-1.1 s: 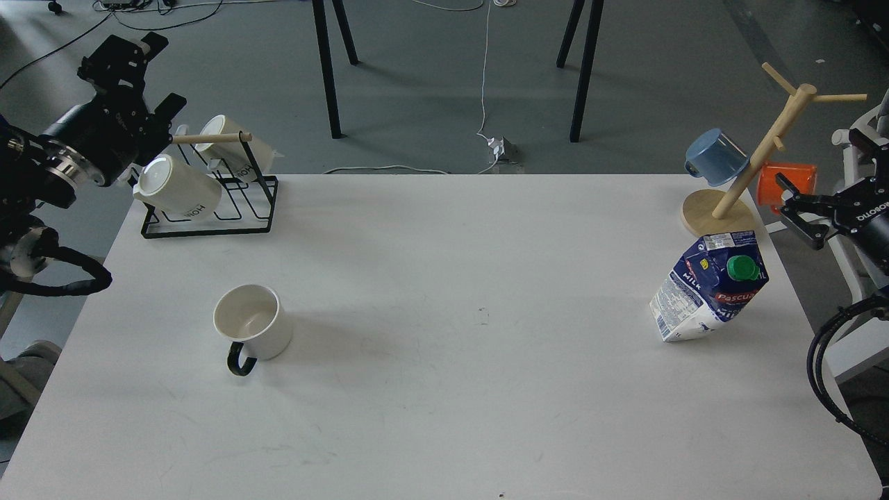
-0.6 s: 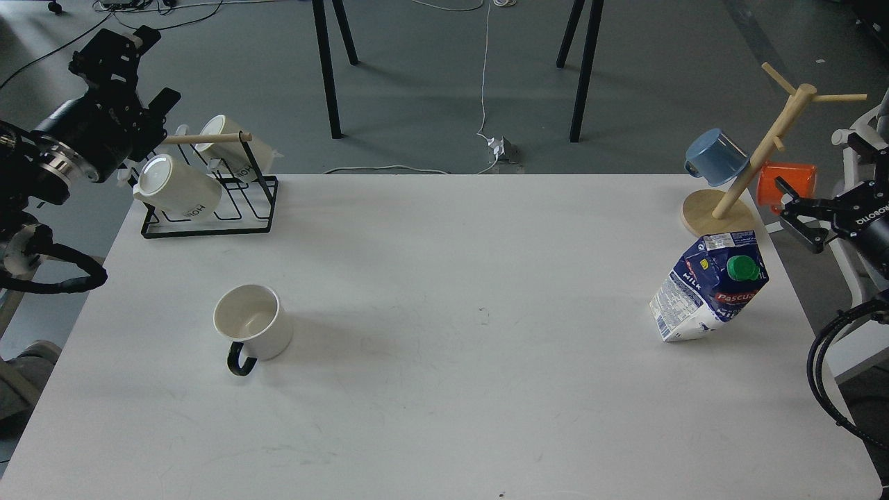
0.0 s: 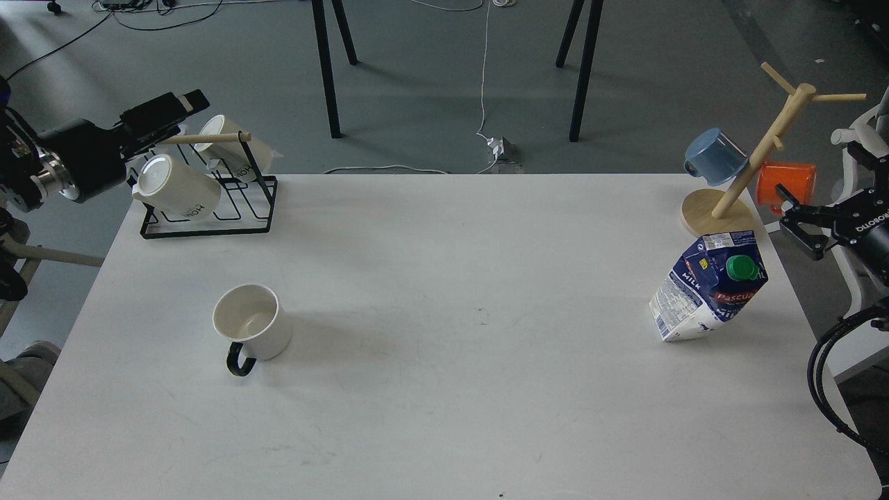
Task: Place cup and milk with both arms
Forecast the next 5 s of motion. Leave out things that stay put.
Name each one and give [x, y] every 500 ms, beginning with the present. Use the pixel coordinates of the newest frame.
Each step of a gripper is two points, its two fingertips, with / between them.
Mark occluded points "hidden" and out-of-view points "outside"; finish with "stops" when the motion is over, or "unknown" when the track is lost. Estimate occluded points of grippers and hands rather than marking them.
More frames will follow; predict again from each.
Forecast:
white mug with black handle: [253, 325] [253, 325] [253, 325] [253, 325] [253, 325] [254, 324] [271, 312] [364, 287] [419, 319] [422, 320] [425, 315]
robot's left gripper: [224, 165]/[179, 159] [201, 301]/[166, 259] [217, 320]/[184, 280] [236, 337]/[204, 298] [241, 347]/[215, 316] [233, 337]/[231, 335] [249, 310]/[249, 310] [343, 291]/[343, 290] [399, 329]/[397, 326] [398, 334]/[390, 321] [413, 288]/[393, 270]
robot's right gripper: [847, 147]/[779, 185] [847, 167]/[781, 203] [846, 171]/[780, 207] [845, 178]/[780, 214] [844, 185]/[780, 221] [845, 190]/[780, 225] [846, 194]/[782, 229] [864, 205]/[798, 237] [867, 208]/[801, 240] [862, 209]/[796, 241] [861, 232]/[797, 263]

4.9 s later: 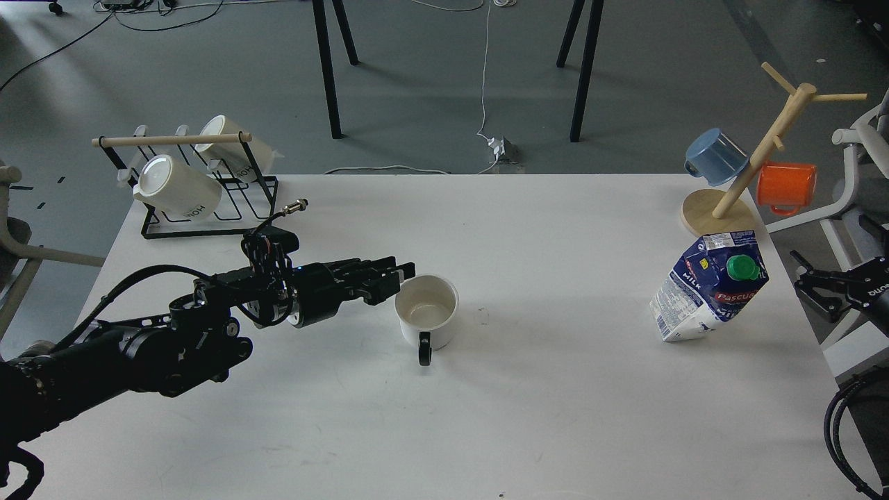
blue and white milk carton: [708, 287] [708, 287] [708, 287] [708, 287] [708, 287] [694, 284] [646, 269] [565, 269] [526, 295] [503, 309] [498, 306]
robot's left gripper: [412, 299]/[393, 281] [331, 151]/[305, 162] [245, 114]/[241, 151] [245, 140]/[240, 175] [246, 156]/[239, 189] [238, 164]/[229, 197] [233, 172]/[224, 205] [232, 187]/[222, 219] stops
robot's right gripper: [860, 225]/[796, 256] [838, 326]/[777, 347] [752, 340]/[699, 361] [751, 306]/[697, 327] [731, 282]/[678, 301] [705, 278]/[685, 285] [651, 261]/[632, 267] [566, 259]/[548, 269] [544, 286]/[528, 298] [513, 301]/[494, 319] [540, 291]/[497, 329]

